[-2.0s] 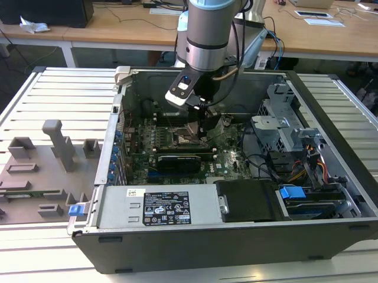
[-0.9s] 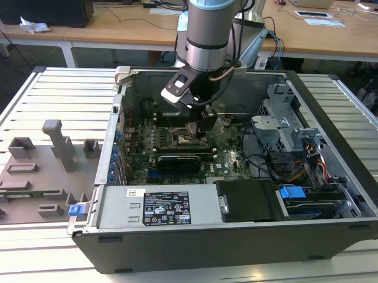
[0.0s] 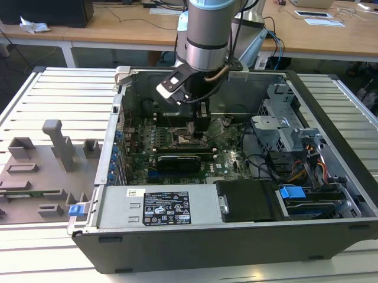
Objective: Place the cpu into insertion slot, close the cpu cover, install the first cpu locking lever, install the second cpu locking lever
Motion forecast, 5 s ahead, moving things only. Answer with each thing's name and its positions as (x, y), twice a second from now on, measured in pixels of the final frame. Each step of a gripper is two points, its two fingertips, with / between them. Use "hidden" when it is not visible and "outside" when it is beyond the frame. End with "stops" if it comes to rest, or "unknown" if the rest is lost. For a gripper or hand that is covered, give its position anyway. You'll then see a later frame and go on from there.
square silver CPU: (195, 130) (195, 130) (195, 130) (195, 130) (194, 129) (192, 129) (191, 128) (190, 127) (189, 129) (188, 131) (187, 135)
gripper: (198, 138)/(196, 125) (197, 138)/(196, 125) (197, 138)/(196, 125) (197, 138)/(196, 125) (196, 138)/(196, 125) (194, 137)/(193, 124) (193, 134)/(193, 122) (191, 136)/(191, 124) (191, 138)/(189, 126) (190, 140)/(189, 128) (189, 143)/(187, 131)

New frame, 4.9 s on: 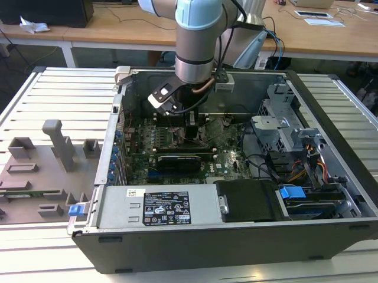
gripper: (189, 143)/(188, 131) (188, 144)/(187, 132) (188, 145)/(187, 133) (188, 145)/(187, 133) (188, 146)/(187, 132) (189, 144)/(187, 130) (189, 138)/(188, 128) (189, 130)/(189, 130) (189, 127)/(189, 127) (189, 121)/(189, 121) (190, 117)/(190, 117)

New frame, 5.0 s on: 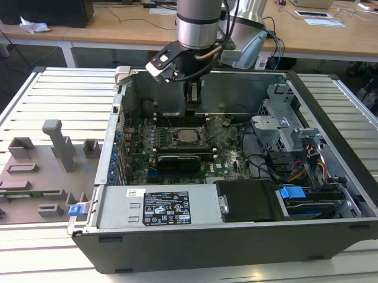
gripper: (190, 117)/(190, 117) (190, 114)/(190, 114) (190, 114)/(190, 114) (190, 114)/(190, 113) (191, 114)/(191, 113) (194, 114)/(194, 113) (203, 114)/(203, 113) (208, 114)/(208, 113) (211, 114)/(211, 113) (214, 114)/(214, 113) (217, 114)/(217, 113)

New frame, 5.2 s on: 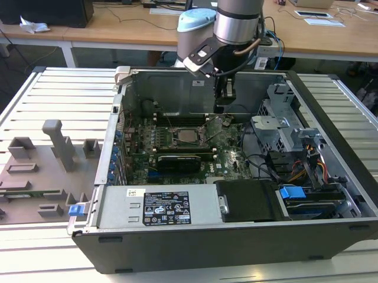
gripper: (218, 114)/(218, 113) (222, 113)/(222, 113) (225, 113)/(225, 113) (228, 113)/(228, 113) (230, 114)/(230, 114) (230, 115)/(230, 115) (230, 117)/(230, 117) (229, 118)/(229, 118) stops

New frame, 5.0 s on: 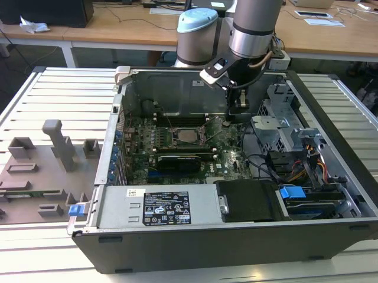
gripper: (229, 121)/(229, 121) (229, 122)/(229, 122) (229, 124)/(229, 124) (229, 125)/(229, 125) stops

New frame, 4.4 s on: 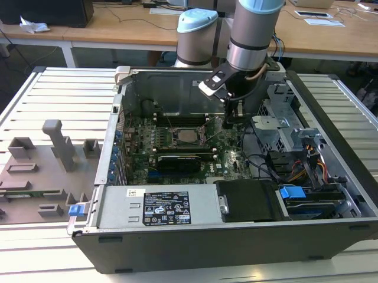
metal CPU socket cover: (213, 129) (213, 129) (213, 129) (212, 129) (209, 128) (207, 128) (205, 127) (199, 130) (194, 133) (188, 136) (188, 136)
gripper: (227, 128)/(227, 128) (227, 128)/(227, 128) (228, 126)/(228, 125) (227, 126)/(227, 125) (221, 126)/(221, 125) (217, 126)/(217, 126) (214, 126)/(214, 126) (212, 126)/(212, 126) (209, 126)/(209, 126) (203, 126)/(203, 126) (195, 126)/(195, 126)

